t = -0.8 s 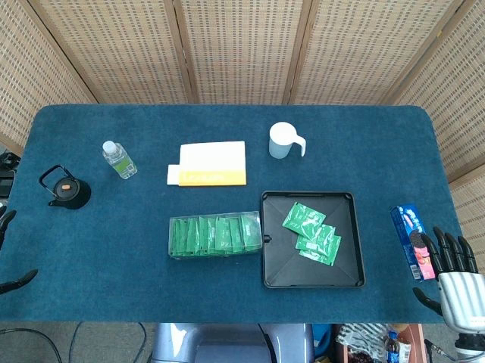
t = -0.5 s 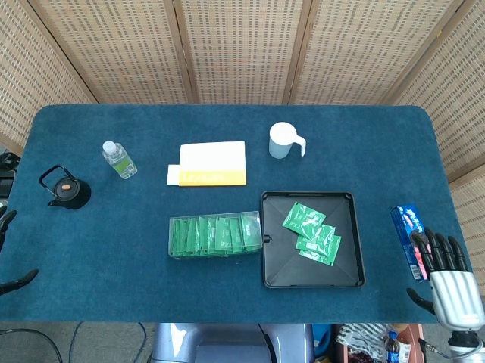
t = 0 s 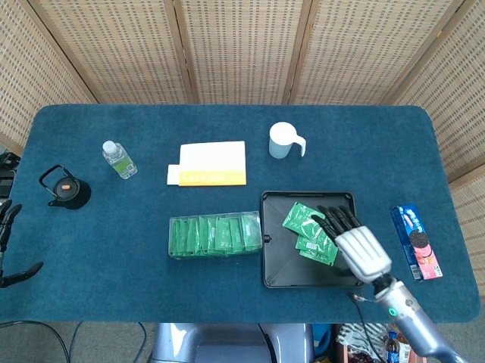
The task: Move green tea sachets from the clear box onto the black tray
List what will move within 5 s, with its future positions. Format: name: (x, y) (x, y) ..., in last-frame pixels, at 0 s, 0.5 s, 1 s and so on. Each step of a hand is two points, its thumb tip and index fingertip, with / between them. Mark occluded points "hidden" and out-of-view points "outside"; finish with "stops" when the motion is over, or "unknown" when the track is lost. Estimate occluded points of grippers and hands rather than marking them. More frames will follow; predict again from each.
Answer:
clear plastic box with hinged lid: (215, 235) (215, 235) (215, 235) (215, 235) (214, 234) (213, 226) (213, 221) (214, 218) stops
left robot hand: (42, 262)/(21, 205) (41, 262)/(20, 204) (38, 261)/(15, 203) (37, 261)/(13, 203) (36, 260)/(13, 203) (34, 259)/(10, 201) (35, 259)/(12, 201) (38, 259)/(16, 202) (40, 259)/(19, 202) stops
right robot hand: (332, 265)/(311, 216) (252, 259)/(224, 218) (230, 255)/(205, 215) (229, 248)/(210, 215) (226, 237)/(213, 209) (226, 203)/(217, 178) (226, 201)/(212, 171) (225, 214)/(210, 189) (229, 230)/(214, 214) (236, 237)/(219, 220) (242, 238)/(226, 220)

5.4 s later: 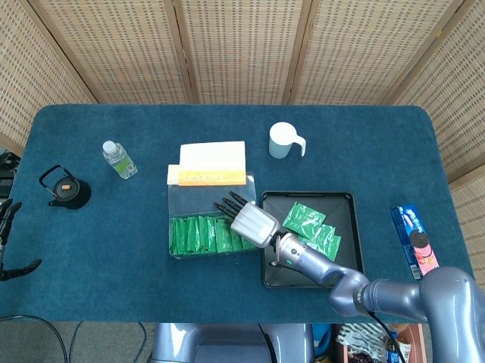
green tea sachet: (236, 234) (234, 234) (236, 233) (234, 232) (230, 233) (227, 233) (228, 227) (259, 228) (298, 237) (304, 251) (293, 260)
green tea sachet: (249, 232) (247, 232) (248, 231) (248, 231) (244, 233) (236, 233) (233, 229) (264, 231) (303, 240) (321, 257) (330, 271)
green tea sachet: (223, 234) (222, 234) (225, 234) (220, 233) (216, 232) (206, 233) (196, 233) stops
left robot hand: (42, 259)/(22, 202) (42, 260)/(23, 202) (43, 260)/(23, 202) (44, 260)/(24, 202) (44, 260)/(25, 203) (45, 261)/(25, 203) (45, 261)/(25, 204) (45, 262)/(27, 205) (48, 264)/(30, 206) stops
right robot hand: (242, 238)/(226, 221) (236, 237)/(220, 220) (237, 234)/(223, 220) (240, 233)/(227, 221) (239, 232)/(228, 221) (235, 229)/(225, 220) (235, 223)/(227, 215) (268, 224)/(261, 216) (308, 232)/(302, 224) (327, 243)/(312, 222) (333, 250)/(307, 211)

